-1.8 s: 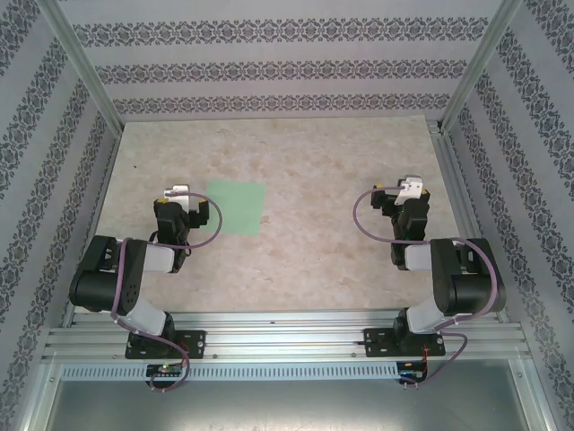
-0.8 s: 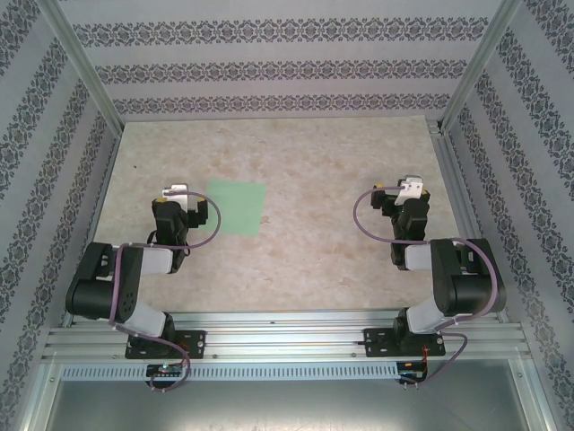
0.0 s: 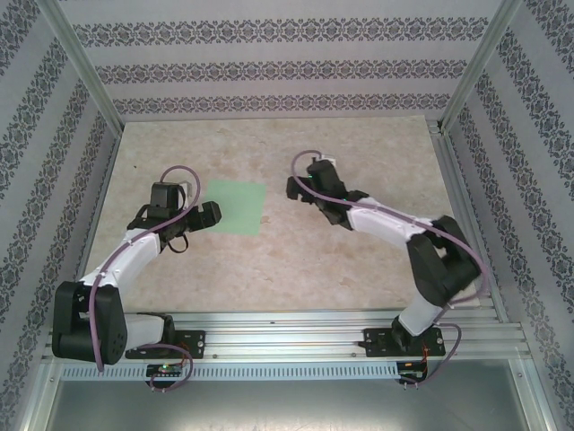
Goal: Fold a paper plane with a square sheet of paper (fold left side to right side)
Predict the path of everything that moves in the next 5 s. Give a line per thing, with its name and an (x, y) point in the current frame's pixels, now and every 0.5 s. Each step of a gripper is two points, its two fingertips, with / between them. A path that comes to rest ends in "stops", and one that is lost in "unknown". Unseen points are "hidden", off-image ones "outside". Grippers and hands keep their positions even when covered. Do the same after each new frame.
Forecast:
green square paper sheet: (233, 207) (233, 207) (234, 206) (234, 205) (245, 200) (269, 185) (286, 178) (287, 188) (286, 192) (283, 200) (277, 230)
robot's left gripper: (190, 221)/(216, 212) (203, 229)/(221, 222) (210, 229)/(224, 222) (213, 227)/(225, 221) (208, 215)/(223, 209) (203, 195)/(221, 192) (237, 181)/(246, 193) (255, 184)/(262, 196) (255, 187)/(261, 196) (260, 197)/(260, 197) (252, 235)/(253, 235)
robot's right gripper: (294, 183)/(324, 187) (249, 184)/(276, 184) (242, 192)/(265, 191) (234, 199)/(253, 197) (247, 203)/(253, 203) (276, 182)/(279, 182) (297, 181)/(299, 179) (297, 190)/(298, 187) (298, 195)/(299, 193) (309, 190)/(323, 187) (307, 222)/(322, 223)

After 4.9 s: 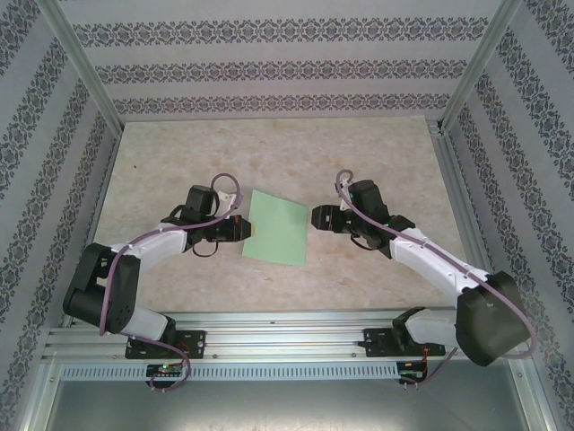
robot's left gripper: (254, 232)/(254, 231) (248, 237)/(256, 235) (259, 230)/(269, 228) (273, 233)/(282, 231) (275, 233)/(284, 231) (271, 231)/(281, 230) (257, 236)/(273, 234) (268, 236)/(282, 234) (271, 235)/(285, 234) stops
robot's right gripper: (312, 216)/(328, 217) (296, 240)/(305, 242) (294, 234)/(303, 237) (288, 211)/(297, 217) (274, 211)/(281, 217) (280, 218)/(280, 218) (291, 217)/(291, 217) (295, 224)/(298, 225) (313, 217)/(320, 221) (318, 222)/(325, 226) (318, 223)/(325, 226)

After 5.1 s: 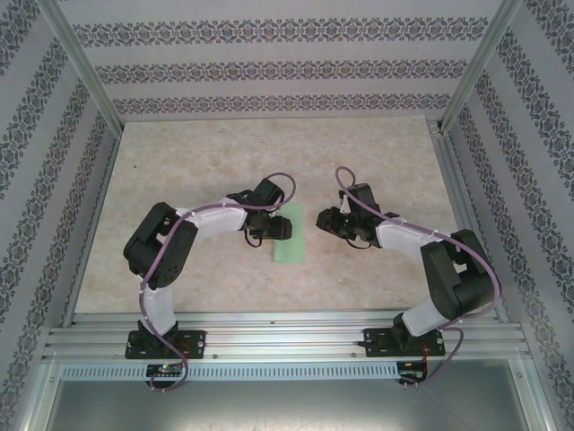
robot's left gripper: (270, 236)/(287, 236) (270, 236)/(286, 236) (271, 236)/(286, 237) (270, 236)/(286, 237) (270, 236)/(286, 237) (270, 236)/(286, 237) (270, 236)/(286, 236) (266, 221)/(284, 221) (282, 229)/(291, 229) (279, 235)/(286, 234) (274, 239)/(281, 239)
robot's right gripper: (318, 223)/(325, 226) (317, 223)/(324, 226) (317, 223)/(324, 227) (315, 224)/(322, 228) (309, 229)/(314, 231) (296, 235)/(299, 236) stops

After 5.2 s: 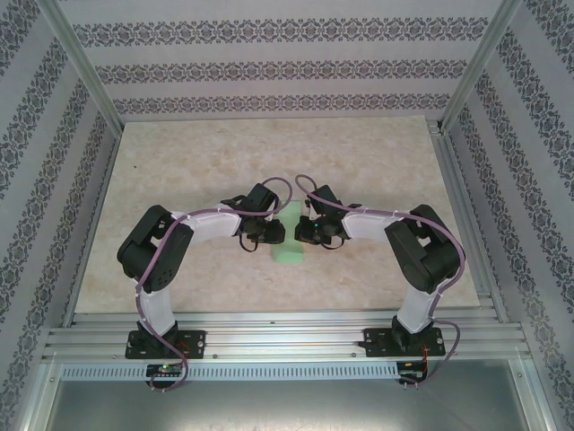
robot's left gripper: (274, 239)/(281, 239) (274, 239)/(281, 239) (274, 239)/(280, 239) (274, 242)/(281, 243) (276, 253)/(283, 256) (280, 262)/(287, 265) (282, 271)/(289, 275) (278, 246)/(286, 249) (284, 249)/(290, 250) stops
robot's right gripper: (296, 238)/(298, 238) (294, 220)/(296, 221) (285, 217)/(287, 218) (285, 219)/(287, 220) (285, 219)/(287, 220) (285, 219)/(287, 220) (285, 220)/(286, 220) (285, 220)/(286, 220) (285, 219)/(287, 220) (301, 213)/(304, 214) (304, 248)/(306, 248)

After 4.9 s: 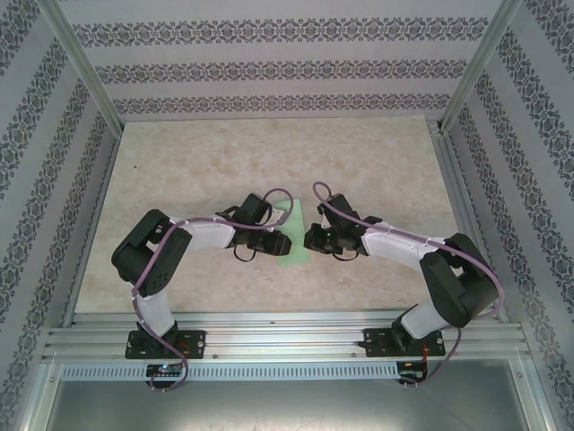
green square paper sheet: (291, 233) (290, 232) (290, 231) (290, 231) (292, 229) (293, 227) (293, 226) (293, 226) (295, 226) (298, 223) (301, 220)
robot's left gripper: (283, 249)/(290, 251) (283, 249)/(290, 250) (282, 242)/(291, 243) (278, 237)/(288, 238) (277, 231)/(286, 232) (275, 219)/(285, 219) (266, 218)/(273, 218) (285, 226)/(291, 226) (288, 218)/(294, 219) (290, 213)/(297, 214) (293, 207)/(301, 208)
robot's right gripper: (306, 244)/(308, 245) (302, 255)/(304, 255) (302, 254)/(304, 254) (302, 254)/(304, 254) (303, 253)/(305, 253) (303, 252)/(305, 252) (303, 252)/(305, 252) (303, 252)/(305, 252) (303, 251)/(305, 252) (303, 248)/(305, 248) (304, 246)/(306, 246)

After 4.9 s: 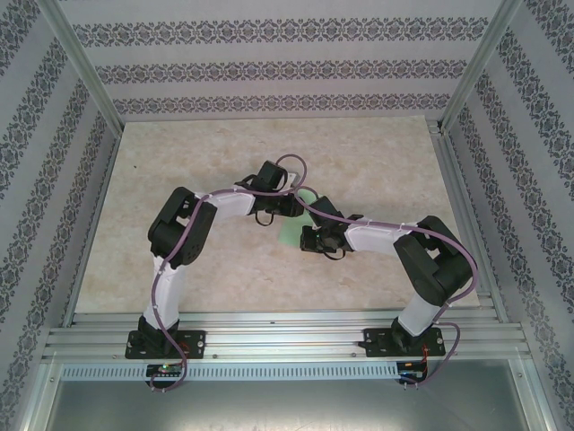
robot's left gripper: (292, 208)/(301, 209) (295, 202)/(305, 203) (299, 196)/(309, 197) (300, 192)/(310, 193) (283, 176)/(295, 176) (270, 209)/(280, 209) (287, 221)/(295, 220) (286, 228)/(295, 228) stops
robot's right gripper: (304, 246)/(306, 246) (303, 245)/(305, 245) (303, 244)/(305, 244) (303, 244)/(305, 244) (302, 244)/(305, 244) (308, 234)/(314, 235) (312, 203)/(314, 204) (300, 200)/(302, 200) (294, 202)/(296, 203) (294, 199)/(296, 200) (296, 195)/(297, 196)

